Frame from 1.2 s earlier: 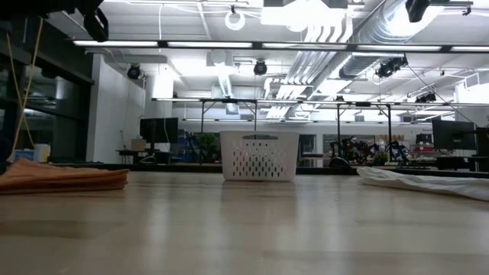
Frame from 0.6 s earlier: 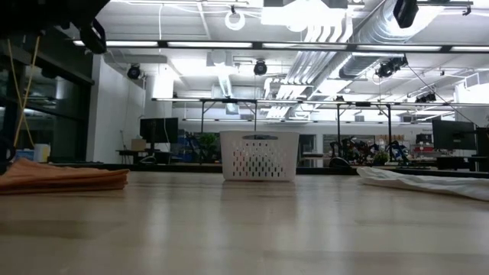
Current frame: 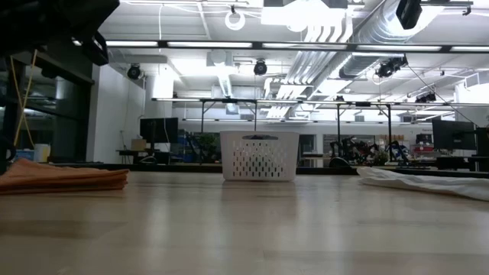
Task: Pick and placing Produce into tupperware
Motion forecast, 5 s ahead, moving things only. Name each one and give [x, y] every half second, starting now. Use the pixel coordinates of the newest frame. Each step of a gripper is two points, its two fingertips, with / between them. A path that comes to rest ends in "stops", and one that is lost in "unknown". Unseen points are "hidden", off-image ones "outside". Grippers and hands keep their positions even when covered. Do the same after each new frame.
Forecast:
robot's left gripper: [119, 0]/[119, 0] [122, 34]/[122, 34] [112, 55]/[112, 55] [110, 62]/[110, 62] stops
robot's right gripper: outside outside outside outside outside outside outside outside outside outside [386, 39]/[386, 39]

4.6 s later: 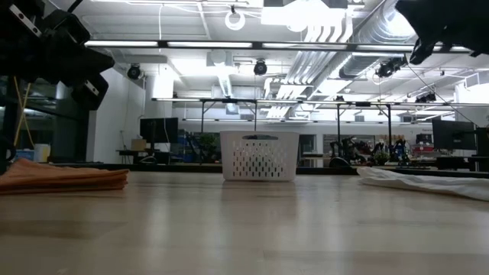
robot's right gripper: [397, 1]/[397, 1] [385, 43]/[385, 43] [388, 63]/[388, 63] [387, 77]/[387, 77] [386, 82]/[386, 83] stops

